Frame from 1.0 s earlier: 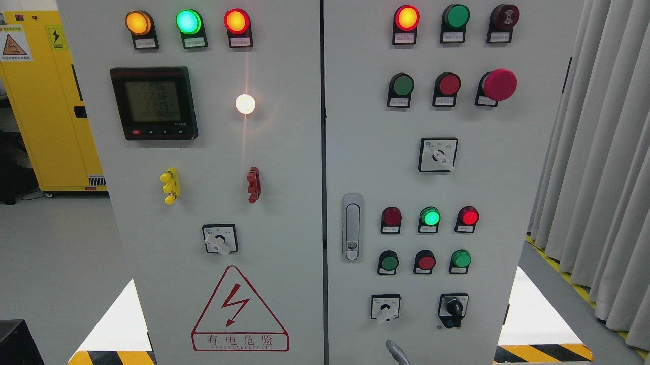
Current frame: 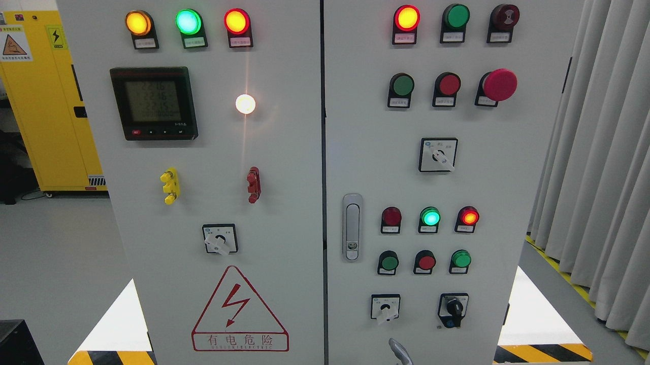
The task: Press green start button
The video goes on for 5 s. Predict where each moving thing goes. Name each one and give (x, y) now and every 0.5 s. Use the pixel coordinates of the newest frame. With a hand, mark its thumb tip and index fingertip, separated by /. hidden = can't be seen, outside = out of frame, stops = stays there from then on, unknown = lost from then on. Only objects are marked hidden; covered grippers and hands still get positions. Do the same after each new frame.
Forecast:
robot hand: (398, 364)/(391, 340) (394, 364)/(385, 340) (390, 364)/(386, 337) (400, 361)/(392, 312) (402, 335)/(399, 284) (404, 319)/(399, 270) (404, 314)/(397, 266) (403, 313)/(395, 266) (402, 312)/(394, 266) (400, 311)/(392, 266) (397, 311)/(389, 266)

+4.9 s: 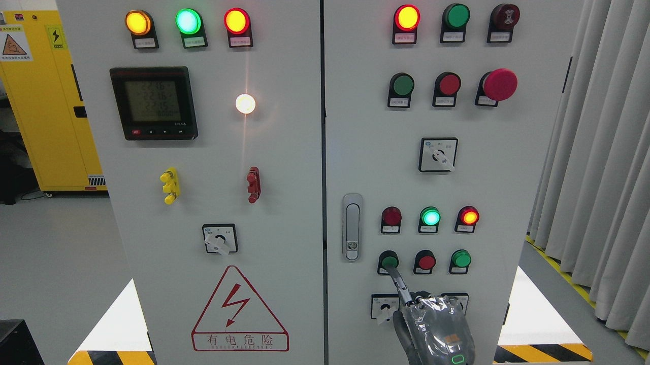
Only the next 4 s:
robot hand: (397, 311)/(389, 266) (396, 311)/(388, 266) (395, 311)/(388, 266) (398, 310)/(390, 266) (401, 307)/(393, 263) (401, 306)/(394, 263) (398, 309)/(394, 264) (388, 330)/(395, 280) (391, 350)/(409, 295)

